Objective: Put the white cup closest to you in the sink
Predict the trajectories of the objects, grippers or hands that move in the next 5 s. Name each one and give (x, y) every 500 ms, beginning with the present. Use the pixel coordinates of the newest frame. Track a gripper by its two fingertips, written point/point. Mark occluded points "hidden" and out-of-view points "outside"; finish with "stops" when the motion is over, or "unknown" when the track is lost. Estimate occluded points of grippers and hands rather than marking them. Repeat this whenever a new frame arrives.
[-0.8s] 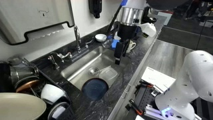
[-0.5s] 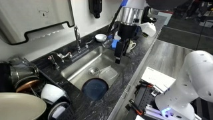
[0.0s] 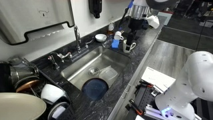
gripper: (130, 43)/(127, 49) (138, 39)/(139, 45) (138, 38)/(139, 44) (140, 34)/(140, 40) (141, 36)/(141, 41) (140, 36)/(141, 40) (138, 36)/(139, 41) (137, 36)/(139, 41) (137, 38)/(139, 42) (136, 40)/(138, 45) (134, 43)/(135, 48)

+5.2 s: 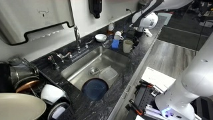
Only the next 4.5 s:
off-white mug: (128, 46) (128, 46) (127, 46) (119, 49) (111, 56) (104, 58) (96, 60) (97, 58) stops
gripper: (133, 45)/(134, 48) (133, 47)/(133, 48) (131, 46)/(132, 47) (124, 48)/(124, 49) (116, 54)/(117, 55) (105, 58)/(105, 59) (100, 60)/(99, 61) (102, 57)/(101, 58) (104, 55)/(101, 59) (109, 56)/(104, 60)

